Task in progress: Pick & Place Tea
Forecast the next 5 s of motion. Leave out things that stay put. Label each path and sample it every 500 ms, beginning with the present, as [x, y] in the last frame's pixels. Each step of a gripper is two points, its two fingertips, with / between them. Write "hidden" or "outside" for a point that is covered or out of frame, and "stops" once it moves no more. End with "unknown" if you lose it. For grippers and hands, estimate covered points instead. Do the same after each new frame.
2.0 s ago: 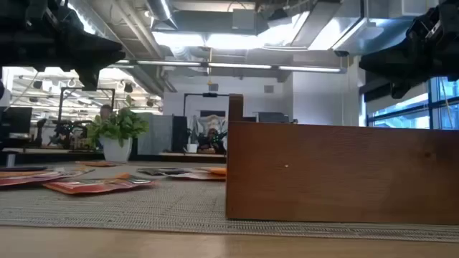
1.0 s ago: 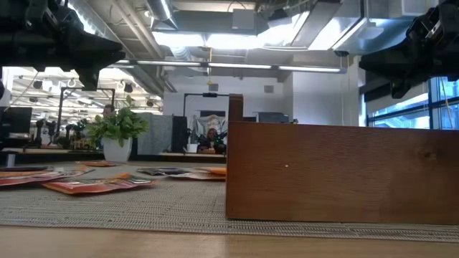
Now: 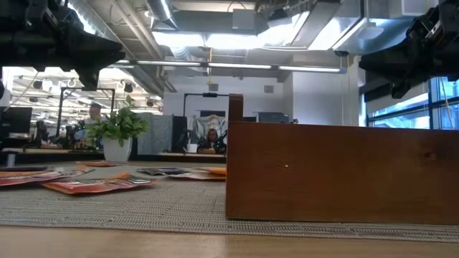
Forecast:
robot's left gripper: [127, 55]/[124, 49] [127, 55]/[124, 49] [127, 55]/[124, 49] [129, 54]/[128, 45] [135, 57]/[134, 49] [168, 22]/[167, 14] [228, 43]/[229, 35] [275, 70]/[277, 63] [313, 102]/[316, 95] [333, 115]/[337, 109] [350, 146]/[354, 141]
robot's right gripper: [364, 55]/[362, 59] [364, 55]/[362, 59] [364, 53]/[362, 56] [363, 47]/[362, 53] [365, 39]/[360, 65] [361, 44]/[361, 72] [362, 39]/[361, 67] [360, 53]/[361, 80] [358, 58]/[360, 85] [358, 69]/[369, 93] [367, 111]/[392, 130]

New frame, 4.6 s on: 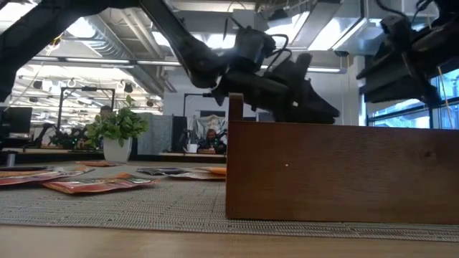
robot's left gripper: [336, 121]/[340, 115] [349, 150]/[354, 145] [339, 165]/[345, 162] [336, 170]/[342, 168] [344, 157]/[350, 154] [340, 174]/[345, 173] [337, 177]/[343, 176] [337, 178]/[343, 177] [337, 178]/[343, 178] [321, 137]/[325, 135] [279, 90]/[282, 86]
robot's right gripper: [360, 76]/[375, 99] [368, 117]/[394, 136] [368, 122]/[395, 140] [369, 123]/[395, 141] [374, 133]/[402, 149] [372, 133]/[400, 148] [360, 143]/[389, 158] [355, 150]/[374, 160] [362, 154]/[366, 156] [354, 135]/[355, 136] [365, 45]/[365, 45]

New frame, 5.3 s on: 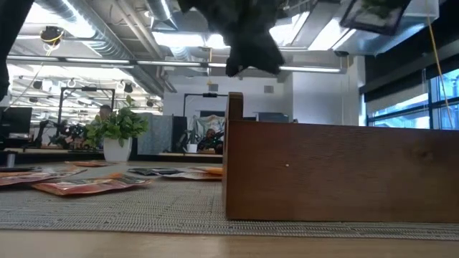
black tea packet: [375, 9] [416, 43] [440, 63] hidden hidden hidden hidden [449, 119] [449, 120] [450, 126] [450, 129]
robot's left gripper: [281, 68]/[284, 60] [296, 46]/[301, 37] [299, 30]/[304, 18] [300, 26]/[304, 13] [300, 25]/[304, 13] [300, 25]/[305, 12] [301, 24]/[306, 11] [301, 27]/[306, 15] [300, 30]/[305, 19] [300, 30]/[305, 19] [310, 20]/[316, 7]
robot's right gripper: outside outside outside outside outside outside outside outside outside outside outside/[439, 28]

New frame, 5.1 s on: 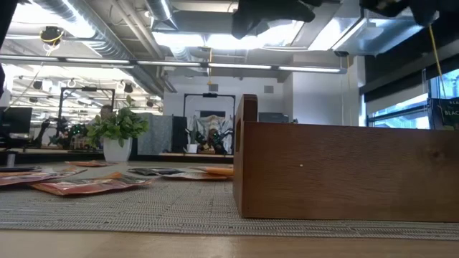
robot's left gripper: [312, 17]/[319, 4] [291, 54]/[299, 46] [279, 80]/[279, 80] [259, 116]/[259, 116] [260, 116]/[260, 116] [285, 112]/[285, 112] [285, 112]/[285, 112] [285, 112]/[285, 112] [285, 113]/[285, 113] [285, 113]/[285, 113] [285, 119]/[285, 119]
robot's right gripper: outside/[428, 9] [366, 44]/[364, 50] [338, 70]/[342, 80] [326, 96]/[341, 102] [337, 128]/[352, 134] [325, 151]/[337, 156] [331, 173]/[338, 172] [332, 172]/[336, 171] [334, 173]/[336, 173] [335, 173]/[335, 173] [330, 171]/[331, 171]

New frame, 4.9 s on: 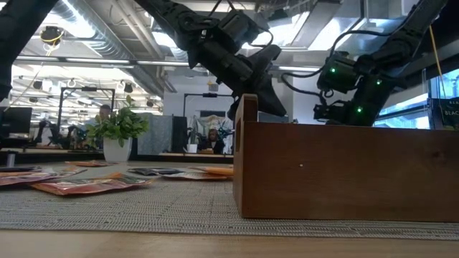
robot's left gripper: [285, 114]/[285, 114] [291, 141]/[291, 141] [281, 157]/[281, 157] [277, 159]/[283, 155] [271, 165]/[281, 159] [267, 168]/[277, 162] [264, 170]/[273, 165] stops
robot's right gripper: [334, 172]/[334, 172] [313, 169]/[314, 169] [306, 170]/[306, 170] [305, 169]/[305, 170] [302, 167]/[302, 167] [297, 166]/[297, 167] [281, 160]/[282, 160] [281, 152]/[282, 153] [290, 145]/[297, 154] [294, 158]/[308, 169] [291, 160]/[305, 172]

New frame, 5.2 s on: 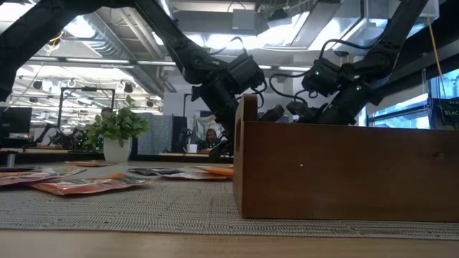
orange peach tea packet: hidden hidden hidden hidden [296, 73] [329, 24] [364, 40] [375, 75] [386, 91] stops
robot's left gripper: [264, 171]/[273, 166] [264, 171]/[273, 166] [264, 170]/[274, 165] [269, 111]/[276, 104] [244, 71]/[249, 63] [232, 65]/[237, 56] [229, 53]/[236, 42] [226, 42]/[234, 31] stops
robot's right gripper: [291, 161]/[304, 172] [295, 165]/[300, 169] [297, 165]/[297, 165] [289, 123]/[289, 124] [309, 45]/[309, 45] outside outside [373, 35]/[373, 35] [388, 44]/[388, 44] [390, 43]/[390, 43] [383, 46]/[383, 46]

